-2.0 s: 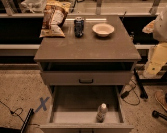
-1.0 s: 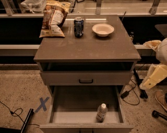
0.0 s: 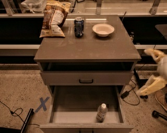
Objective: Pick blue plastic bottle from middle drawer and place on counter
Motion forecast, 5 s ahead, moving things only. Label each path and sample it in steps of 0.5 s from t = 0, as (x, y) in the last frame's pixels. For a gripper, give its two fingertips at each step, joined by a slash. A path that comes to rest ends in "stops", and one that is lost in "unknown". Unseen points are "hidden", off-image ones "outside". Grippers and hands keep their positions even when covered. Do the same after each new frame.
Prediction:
robot gripper: (145, 51)/(137, 94) (138, 62)/(131, 101) (135, 66)/(129, 104) (130, 71)/(125, 106) (126, 77)/(121, 110) (119, 86)/(116, 119) (117, 87)/(115, 119) (117, 88)/(114, 119) (112, 89)/(110, 119) (106, 93)/(103, 121) (102, 97)/(100, 119)

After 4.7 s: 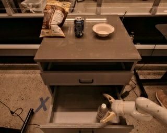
clear plastic bottle with white cap: (102, 113) (102, 112) (102, 112) (100, 111) (97, 109) (96, 107) (95, 107) (93, 104) (91, 98) (90, 92) (89, 85)
robot gripper: (104, 95)/(101, 122) (101, 98)/(99, 117) (99, 102)/(97, 112) (97, 101)/(97, 111) (95, 100)/(95, 110) (94, 98)/(94, 109) (93, 97)/(94, 108) (90, 94)/(92, 106) (87, 87)/(89, 100) (85, 81)/(88, 93) (84, 74)/(86, 86)

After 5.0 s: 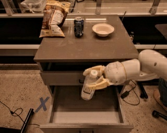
clear plastic bottle with white cap: (89, 85) (88, 68) (90, 53) (94, 41) (95, 35) (94, 32) (94, 33) (93, 35) (91, 37) (90, 38) (89, 38)
robot gripper: (84, 74)/(86, 86) (81, 55)/(83, 66) (83, 39)/(85, 49) (89, 27)/(90, 36) (90, 22)/(89, 30) (90, 19)/(88, 27) (89, 20)/(87, 28) (88, 22)/(86, 30) (88, 23)/(84, 31) (87, 23)/(83, 33) (93, 16)/(88, 35)

